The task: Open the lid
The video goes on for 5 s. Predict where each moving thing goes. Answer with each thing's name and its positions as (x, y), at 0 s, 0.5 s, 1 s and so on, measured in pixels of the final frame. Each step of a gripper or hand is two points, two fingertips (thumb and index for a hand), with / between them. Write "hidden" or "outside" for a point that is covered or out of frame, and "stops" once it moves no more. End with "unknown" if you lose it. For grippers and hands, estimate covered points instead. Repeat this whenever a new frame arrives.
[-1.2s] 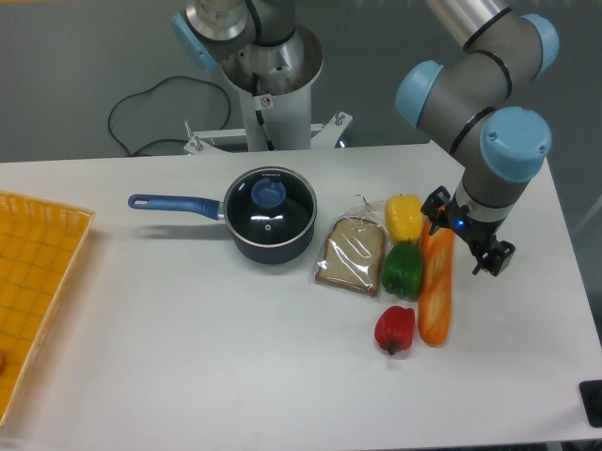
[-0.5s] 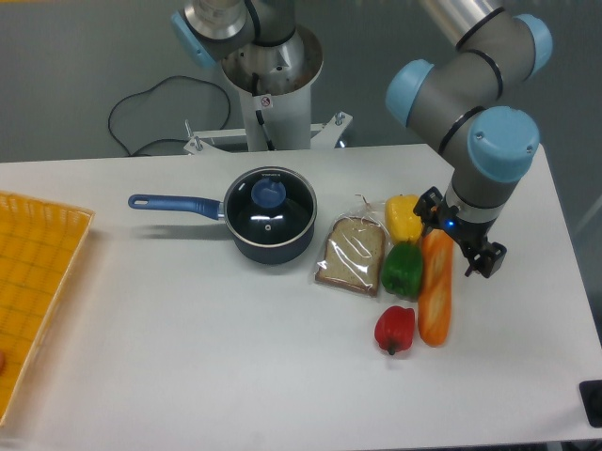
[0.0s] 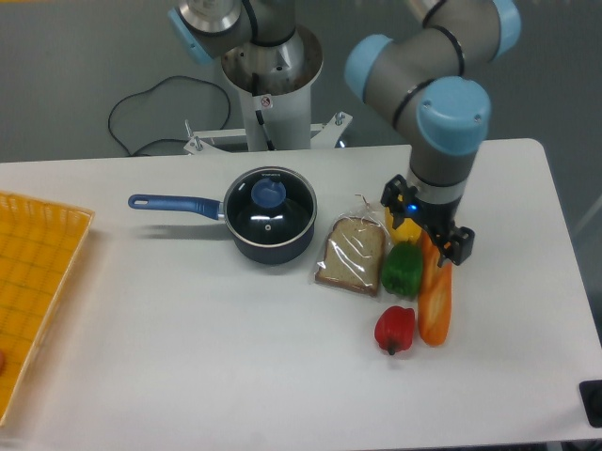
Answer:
bread slice in clear bag: (353, 253) (353, 253) (333, 281) (348, 313) (439, 306) (450, 306) stops
human hand: outside outside (294, 312)/(294, 305) (329, 346)/(312, 341) (425, 332)/(410, 325) outside outside outside outside outside outside
gripper: (440, 262)/(397, 227) (407, 226)/(366, 191) (393, 202)/(349, 173) (352, 181)/(308, 151) (341, 172)/(297, 143) (341, 168)/(296, 142) (326, 164)/(281, 140) (320, 168)/(276, 146) (307, 184)/(266, 162) (300, 193)/(260, 171) (298, 196)/(257, 174)

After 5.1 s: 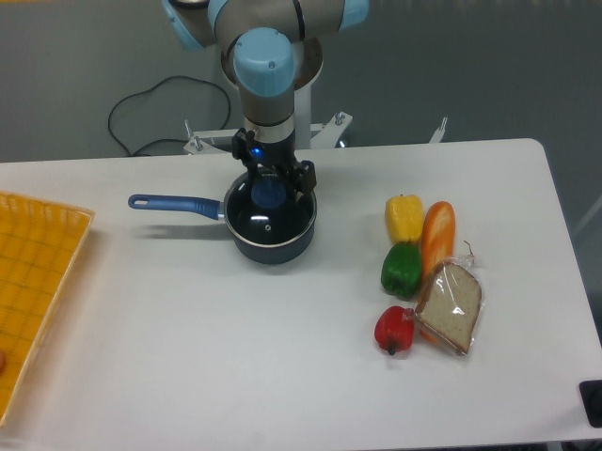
glass pot lid with blue knob: (270, 207) (270, 207) (270, 207) (270, 207) (270, 207) (270, 207) (270, 207) (271, 207) (273, 210) (277, 216) (283, 226)
gripper: (297, 197)/(256, 175) (293, 199)/(253, 178) (293, 203)/(252, 182) (290, 206)/(249, 186) (290, 207)/(250, 186) (288, 207)/(251, 187) (286, 206)/(254, 189) (282, 205)/(258, 193) (283, 207)/(262, 196) (288, 211)/(266, 200) (295, 222)/(273, 211)

